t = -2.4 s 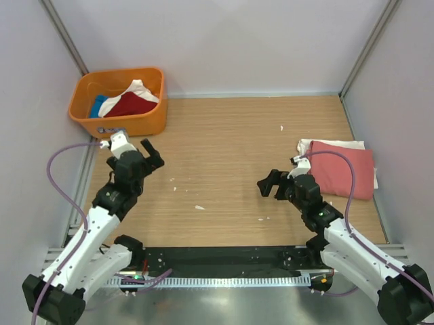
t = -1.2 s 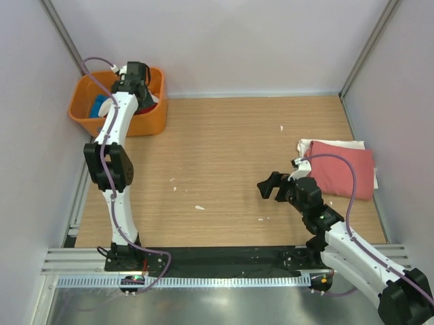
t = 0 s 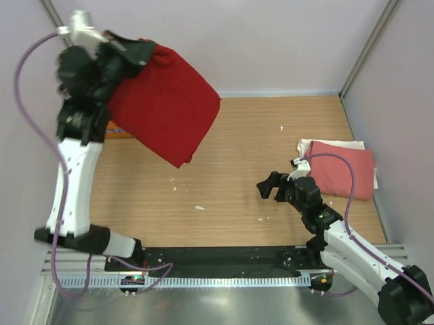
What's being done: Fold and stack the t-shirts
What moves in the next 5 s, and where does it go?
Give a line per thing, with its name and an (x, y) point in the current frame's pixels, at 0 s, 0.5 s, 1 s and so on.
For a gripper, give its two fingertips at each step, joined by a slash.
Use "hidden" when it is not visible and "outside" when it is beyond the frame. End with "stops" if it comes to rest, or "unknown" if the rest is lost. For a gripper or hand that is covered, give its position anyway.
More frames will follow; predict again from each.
dark red t-shirt: (164, 103) (199, 123) (202, 147) (227, 182) (232, 195) (231, 199) (231, 199) (231, 199) (234, 195) (240, 184) (246, 178)
robot's left gripper: (157, 42)/(157, 42) (212, 113)/(212, 113) (194, 109)/(194, 109) (185, 115)/(195, 114) (194, 158)/(209, 158) (176, 174)/(191, 169) (158, 181)/(169, 170) (160, 178)/(170, 168) (165, 176)/(175, 167) (191, 149)/(205, 150) (213, 151)/(226, 164)
robot's right gripper: (258, 184)/(277, 184) (258, 184)/(277, 184) (258, 184)/(277, 184) (258, 184)/(277, 184) (255, 188)/(271, 186) (225, 191)/(235, 185) (201, 200)/(210, 193) (203, 194)/(205, 192) (223, 160)/(223, 160) (229, 117)/(229, 117) (225, 157)/(225, 157)

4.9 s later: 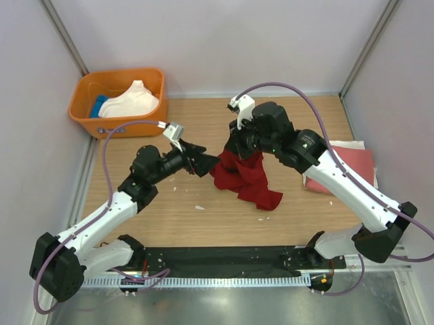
dark red t-shirt: (245, 177) (247, 181) (246, 183) (244, 179) (242, 173) (238, 158) (213, 167) (235, 198) stops
robot's left gripper: (206, 149)/(220, 158) (224, 158)/(235, 172) (231, 166)/(231, 166) (231, 167)/(231, 167) (216, 154)/(230, 167) (192, 147)/(212, 151) (152, 153)/(172, 148) (175, 154)/(196, 154) (167, 154)/(183, 147) (161, 162)/(171, 154) (165, 157)/(166, 157)
robot's right gripper: (226, 146)/(226, 146) (225, 162)/(225, 162) (224, 166)/(232, 160) (223, 166)/(228, 162) (242, 137)/(242, 137) (228, 82)/(228, 82) (266, 107)/(266, 107) (274, 136)/(274, 136) (281, 140)/(281, 140) stops

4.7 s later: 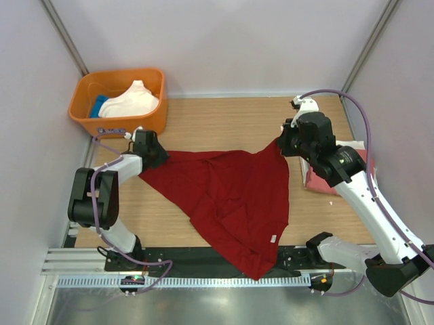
dark red t-shirt: (233, 197) (233, 197) (227, 163) (244, 137) (234, 173) (230, 170) (240, 42) (223, 107) (231, 128) (226, 133) (226, 139)
robot's left gripper: (163, 161)/(169, 156) (162, 153)/(162, 153) (126, 101)/(126, 100) (62, 128)/(62, 128) (65, 94)/(65, 93) (141, 91)/(142, 91) (121, 15)/(121, 15) (171, 143)/(171, 143) (163, 160)/(163, 160) (151, 175)/(151, 175) (152, 185)/(152, 184)
robot's right gripper: (279, 141)/(279, 141) (280, 140)/(280, 140) (302, 91)/(302, 91) (407, 117)/(407, 117) (404, 83)/(404, 83) (303, 59)/(303, 59) outside (304, 131)/(304, 131) (294, 159)/(294, 159) (286, 174)/(286, 174) (308, 177)/(308, 177)

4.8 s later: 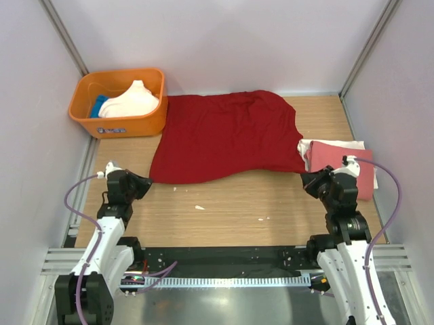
dark red t-shirt: (225, 137) (227, 143) (228, 147) (228, 147) (228, 143) stops
robot's left gripper: (150, 180)/(151, 179) (148, 186)/(148, 185) (145, 194)/(145, 194) (144, 192)/(144, 192) (143, 167)/(143, 166) (146, 157)/(146, 157) (152, 155)/(152, 155) (153, 156)/(154, 155) (144, 157)/(153, 144) (146, 180)/(155, 169) (147, 180)/(155, 170)
robot's right gripper: (303, 175)/(303, 175) (306, 184)/(306, 184) (312, 195)/(312, 195) (305, 182)/(305, 182) (300, 155)/(300, 155) (300, 140)/(300, 140) (302, 139)/(302, 139) (299, 131)/(301, 131) (294, 144)/(303, 148) (291, 174)/(301, 179) (288, 177)/(297, 183)

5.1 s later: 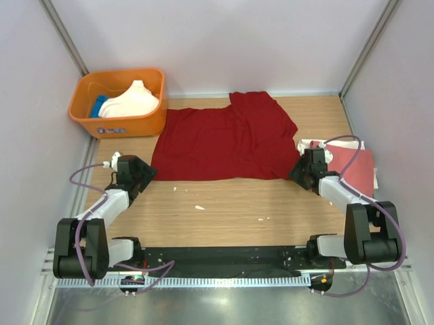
dark red t-shirt: (228, 140) (230, 141) (230, 142) (231, 142) (230, 144) (228, 156) (228, 163) stops
folded pink t-shirt: (340, 170) (340, 170) (340, 170) (340, 170) (340, 170) (340, 170) (340, 170) (340, 170) (345, 168) (351, 165) (351, 165)
folded white t-shirt: (337, 165) (337, 165) (337, 165) (337, 165) (337, 165) (337, 165) (337, 165) (337, 165) (341, 162) (345, 160) (345, 160)
robot's left gripper: (148, 180)/(155, 170) (149, 182)/(156, 173) (154, 177)/(159, 169) (157, 175)/(158, 175) (147, 158)/(147, 158) (146, 191)/(147, 191) (139, 205)/(145, 195) (128, 199)/(140, 182) (134, 186)/(148, 171) (138, 181)/(153, 167) (200, 161)/(216, 157)
robot's right gripper: (289, 175)/(297, 181) (300, 178)/(302, 180) (302, 179)/(303, 179) (304, 177)/(304, 177) (309, 159)/(309, 159) (308, 192)/(308, 193) (307, 201)/(315, 212) (302, 179)/(311, 187) (307, 173)/(315, 182) (311, 163)/(319, 172) (303, 165)/(309, 169)

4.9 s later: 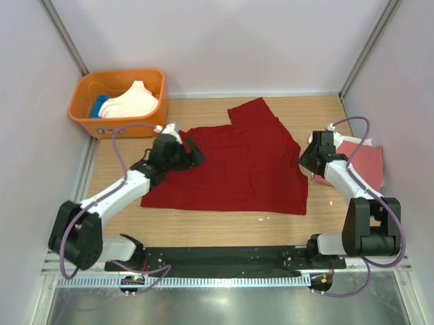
robot's left gripper: (190, 162)/(205, 157) (240, 168)/(254, 167) (250, 169)/(258, 169) (253, 173)/(261, 173) (251, 176)/(259, 176) (249, 176)/(258, 176) (246, 174)/(261, 175) (246, 172)/(260, 172) (244, 173)/(257, 174) (247, 176)/(257, 176) (253, 175)/(254, 176)
robot's right gripper: (302, 162)/(309, 167) (304, 175)/(309, 178) (293, 171)/(299, 174) (294, 168)/(300, 171) (297, 169)/(297, 169) (298, 165)/(298, 165) (294, 163)/(300, 166) (290, 166)/(295, 168) (296, 163)/(296, 163) stops

